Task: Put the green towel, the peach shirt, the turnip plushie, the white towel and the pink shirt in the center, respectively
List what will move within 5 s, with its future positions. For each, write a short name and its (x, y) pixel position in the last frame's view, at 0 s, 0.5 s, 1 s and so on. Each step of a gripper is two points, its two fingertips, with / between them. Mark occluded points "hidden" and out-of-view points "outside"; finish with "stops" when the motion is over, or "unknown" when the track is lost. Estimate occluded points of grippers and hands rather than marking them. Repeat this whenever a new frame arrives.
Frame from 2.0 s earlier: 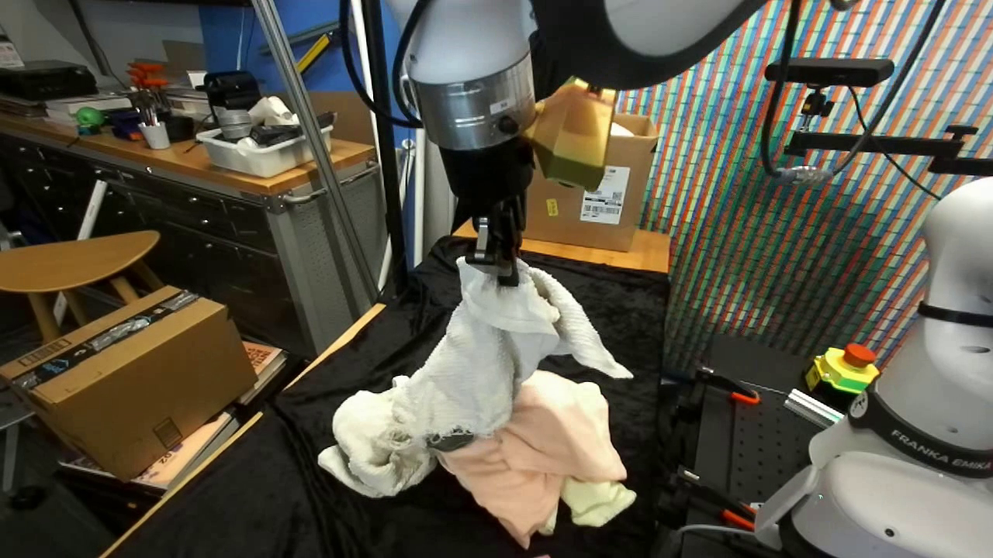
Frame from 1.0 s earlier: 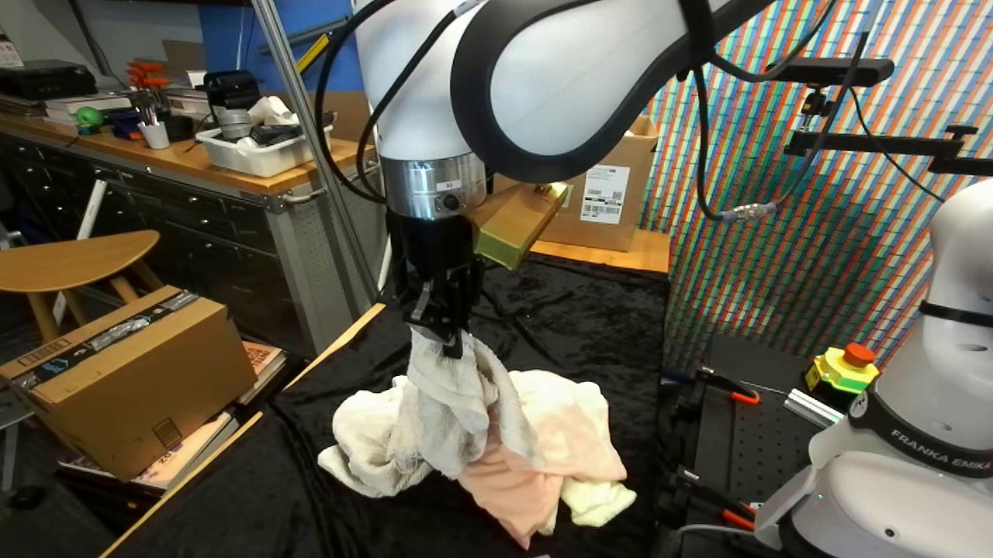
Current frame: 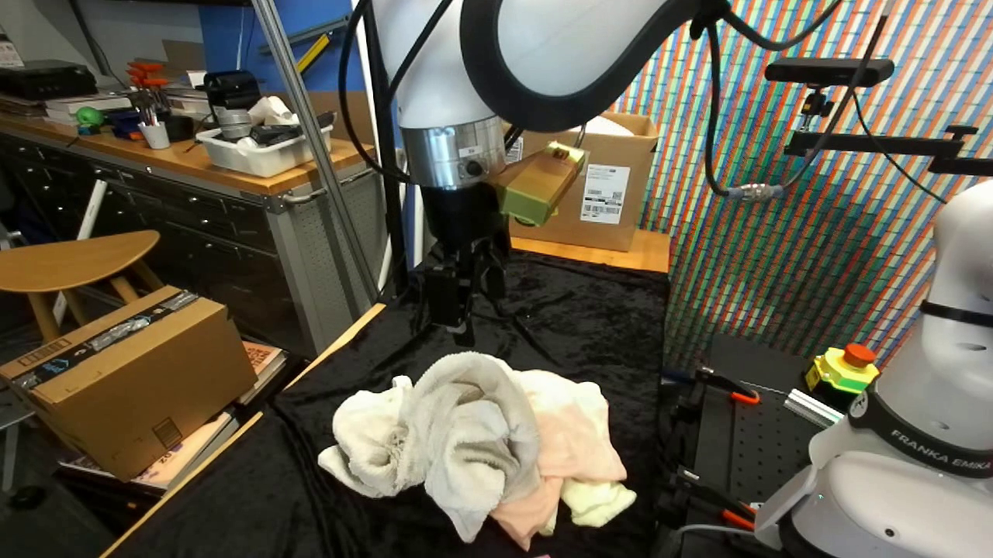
gripper: (496, 296)/(467, 340) (537, 295)/(512, 338) (586, 346)/(570, 399) (654, 401)/(662, 468) (651, 443)/(665, 518) (622, 510)/outside outside outside outside outside outside

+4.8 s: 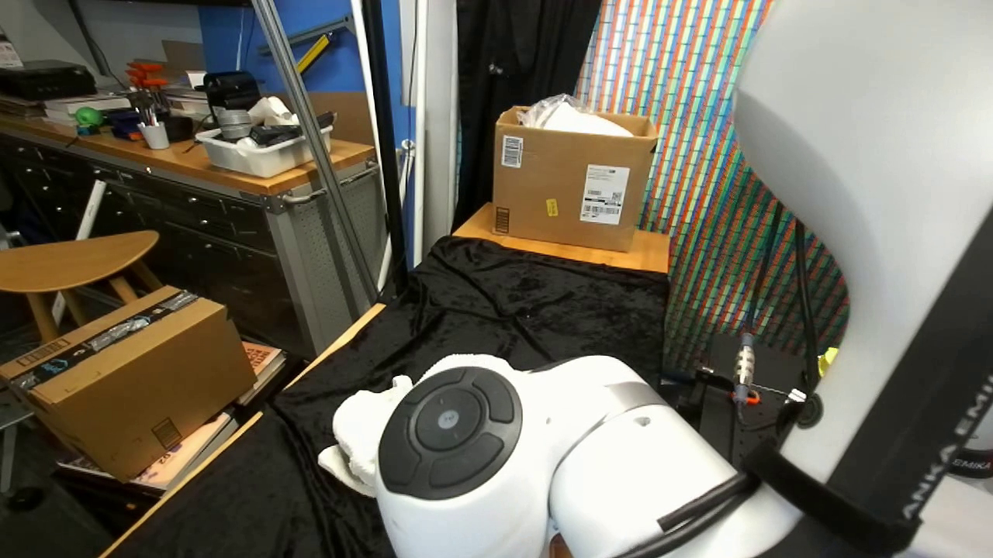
pink shirt: hidden hidden hidden hidden (473, 546) (437, 475) (437, 445) (457, 450) (468, 463) stops
gripper: outside outside outside outside (459, 496)/(455, 508) (441, 383)/(434, 391) (469, 330)/(462, 335) (510, 358)/(504, 362) (521, 382)/(514, 386) (528, 381)/(505, 396) (557, 342)/(501, 376)

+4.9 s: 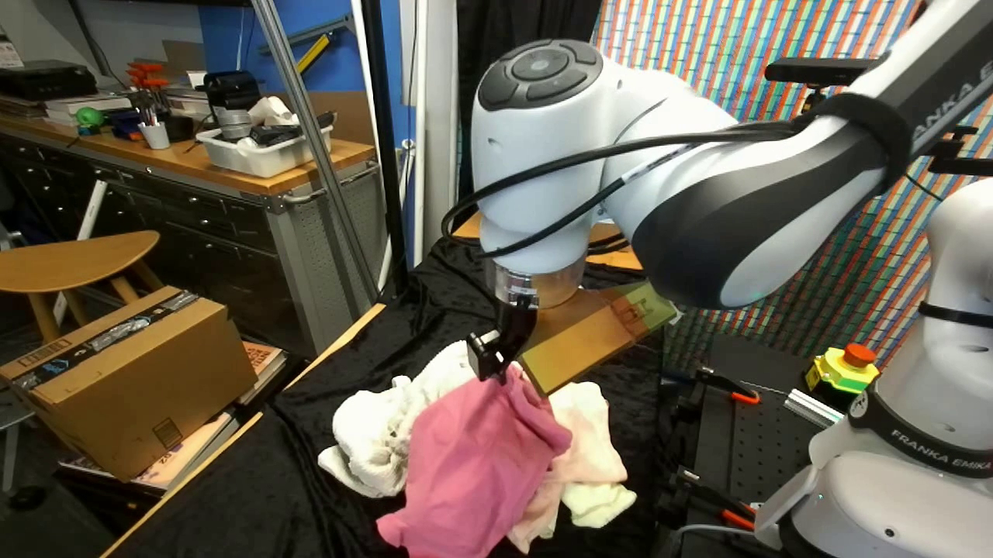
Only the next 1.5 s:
gripper: (552, 345)/(500, 375) (624, 364)/(571, 416) (821, 266)/(817, 324) (832, 168)/(820, 195)

